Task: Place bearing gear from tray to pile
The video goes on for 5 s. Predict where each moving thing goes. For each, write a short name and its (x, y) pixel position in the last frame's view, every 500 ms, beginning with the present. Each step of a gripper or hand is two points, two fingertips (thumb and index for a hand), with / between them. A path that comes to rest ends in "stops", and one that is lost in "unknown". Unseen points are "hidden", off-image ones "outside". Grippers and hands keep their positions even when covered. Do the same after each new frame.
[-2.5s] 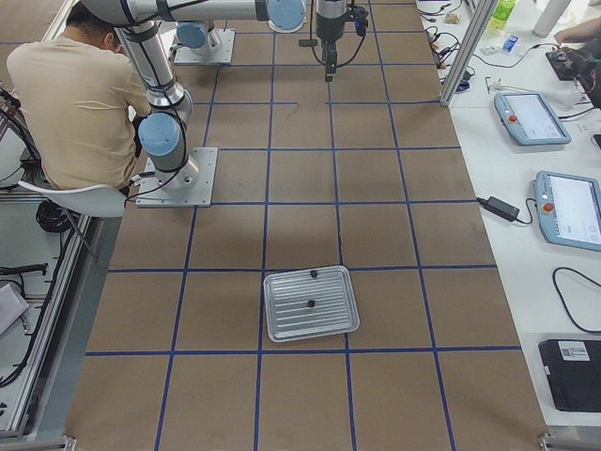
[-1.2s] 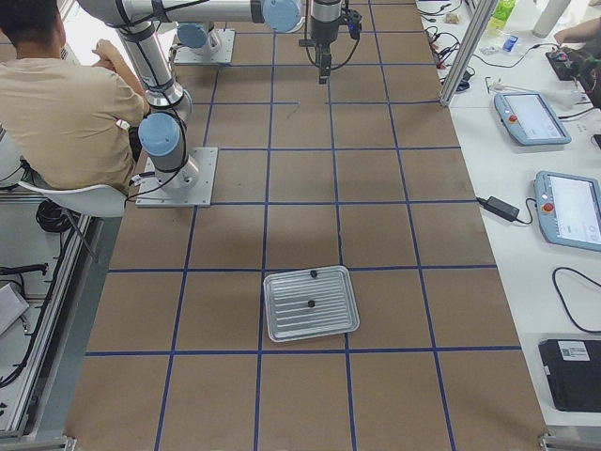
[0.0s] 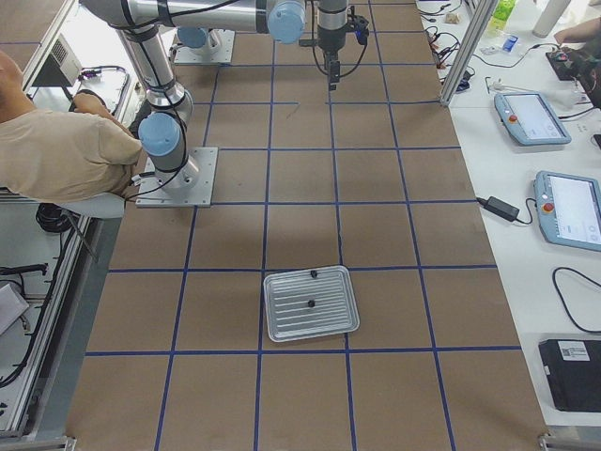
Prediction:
hand on the left: (73, 101)/(78, 94) (73, 101)/(78, 93) (73, 101)/(78, 93) (73, 101)/(78, 92) (80, 103)/(81, 94) (91, 107)/(85, 96) (100, 114)/(94, 111) (104, 115)/(101, 117) (101, 102)/(99, 91) (107, 103)/(108, 93) (114, 104)/(117, 95)
robot's right gripper: (329, 71)/(333, 89) (326, 75)/(334, 94) (322, 110)/(340, 129) (318, 173)/(344, 190) (322, 238)/(349, 246) (319, 259)/(341, 263) (319, 266)/(330, 268) (314, 272)/(324, 273) (305, 275)/(318, 277) stops

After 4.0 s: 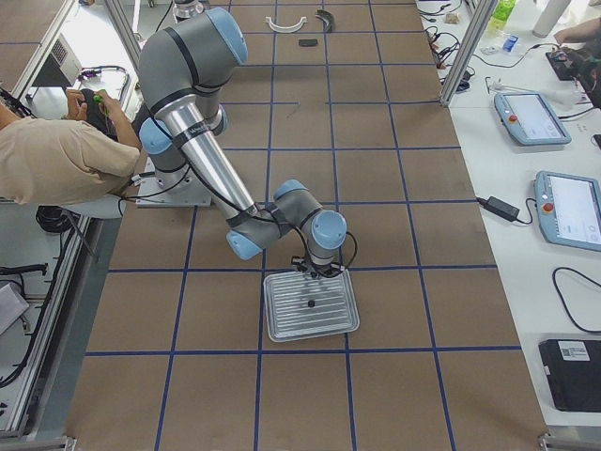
small black bearing gear: (314, 273) (314, 273) (314, 273) (316, 269) (322, 246) (318, 197) (315, 148) (309, 115) (303, 95) (304, 89) (304, 84)
hand on the left: (100, 101)/(99, 91) (107, 103)/(108, 93) (113, 104)/(116, 95) (99, 93)/(102, 83) (34, 50)/(33, 38) (36, 49)/(37, 38) (37, 49)/(41, 37) (45, 53)/(49, 42) (52, 55)/(56, 45) (51, 48)/(54, 40) (50, 42)/(53, 34)
robot's right gripper: (305, 275)/(319, 277) (304, 274)/(317, 276) (306, 275)/(314, 276) (310, 274)/(318, 276) (321, 246)/(329, 249) (325, 196)/(331, 201) (313, 141)/(317, 146) (303, 105)/(305, 110) (299, 90)/(300, 94) (301, 78)/(302, 83) (304, 73)/(305, 81)

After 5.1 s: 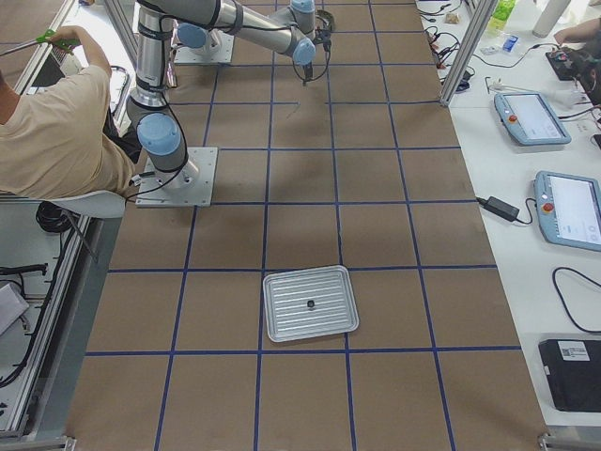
small black bearing gear: (304, 83) (304, 82) (304, 81) (304, 81) (304, 81) (304, 81) (305, 80) (306, 78) (306, 58) (306, 34) (303, 33)
hand on the left: (50, 40)/(53, 33) (49, 40)/(53, 32) (48, 38)/(52, 30) (42, 26)/(46, 18) (40, 22)/(44, 14) (37, 19)/(41, 11) (24, 11)/(30, 4) outside outside (23, 14)/(28, 6) (13, 20)/(16, 11)
robot's left gripper: outside outside/(311, 6) (313, 34)/(304, 45) (312, 54)/(301, 64) (313, 66)/(302, 76) (309, 72)/(298, 82) (307, 75)/(299, 83) (307, 77)/(304, 80) (313, 60)/(310, 63) (308, 31)/(305, 34) (301, 30)/(300, 33)
robot's right gripper: (305, 71)/(307, 80) (310, 65)/(316, 82) (309, 92)/(318, 112) (308, 156)/(319, 181) (308, 232)/(315, 259) (310, 276)/(315, 304) (309, 284)/(314, 308) (308, 288)/(313, 307) (306, 293)/(310, 308) stops

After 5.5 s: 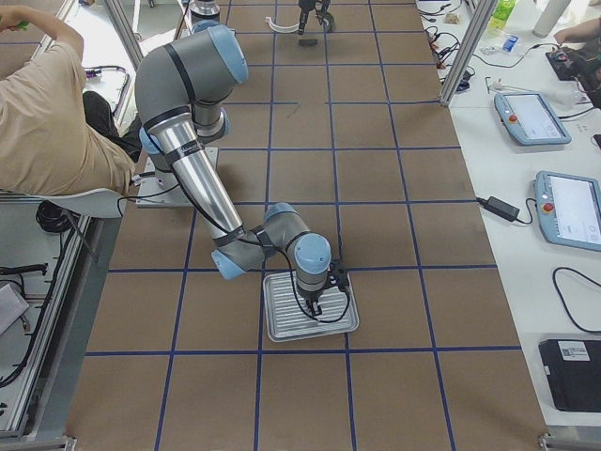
small black bearing gear: hidden hidden hidden hidden (339, 208) (335, 158) (326, 125) (317, 97) (315, 97) stops
hand on the left: (2, 26)/(4, 16) outside outside outside outside outside outside outside outside outside (17, 21)/(23, 14)
robot's left gripper: (299, 32)/(299, 35) (297, 33)/(296, 36) (294, 34)/(293, 37) (297, 27)/(294, 37) (301, 20)/(298, 30) (310, 4)/(308, 15) outside outside outside outside/(305, 6) (313, 30)/(310, 43)
robot's right gripper: (307, 298)/(311, 310) (307, 300)/(310, 310) (308, 301)/(310, 308) (321, 266)/(323, 272) (336, 200)/(338, 206) (335, 148)/(335, 153) (328, 107)/(327, 112) (317, 93)/(316, 97) (312, 88)/(309, 96) (326, 87)/(324, 104) (327, 87)/(326, 107)

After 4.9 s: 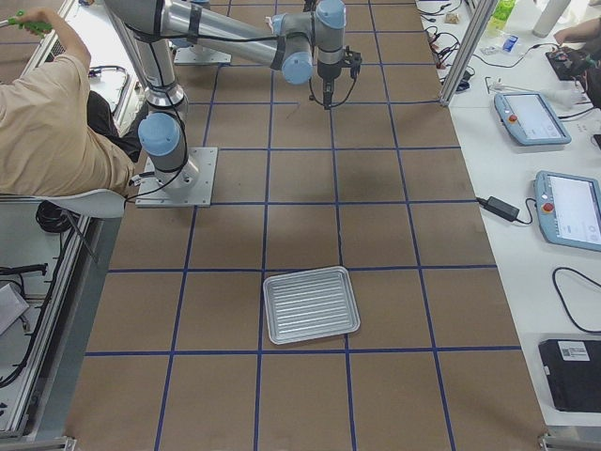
small black bearing gear: (311, 98) (311, 98) (311, 98) (311, 98) (311, 98) (310, 98) (309, 89) (307, 77) hidden hidden hidden
hand on the left: (16, 22)/(22, 15) (29, 15)/(34, 9) (42, 8)/(47, 3) (51, 8)/(56, 3) (61, 8)/(65, 3) (39, 10)/(44, 3) (14, 24)/(18, 15) (1, 40)/(3, 31) (1, 44)/(3, 35) (1, 47)/(3, 38) outside
robot's left gripper: (312, 26)/(308, 39) (312, 65)/(308, 78) (310, 82)/(306, 96) (311, 89)/(307, 103) (310, 93)/(307, 103) (309, 98)/(308, 101) (311, 90)/(310, 94) (306, 64)/(305, 67) (317, 36)/(317, 39) (315, 27)/(315, 30) (313, 29)/(313, 33)
robot's right gripper: (328, 89)/(327, 108) (319, 66)/(321, 85) (311, 54)/(314, 72) (315, 54)/(319, 73) (318, 55)/(322, 73) (319, 55)/(321, 74) stops

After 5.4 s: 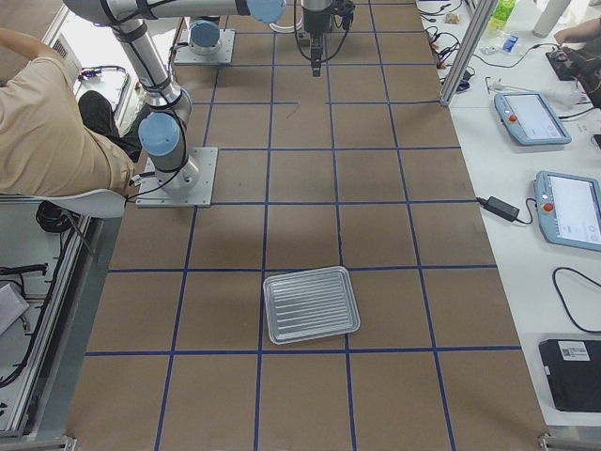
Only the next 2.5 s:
robot's left gripper: (309, 31)/(310, 34) (308, 31)/(308, 34) (315, 18)/(315, 31) outside/(330, 10) outside outside

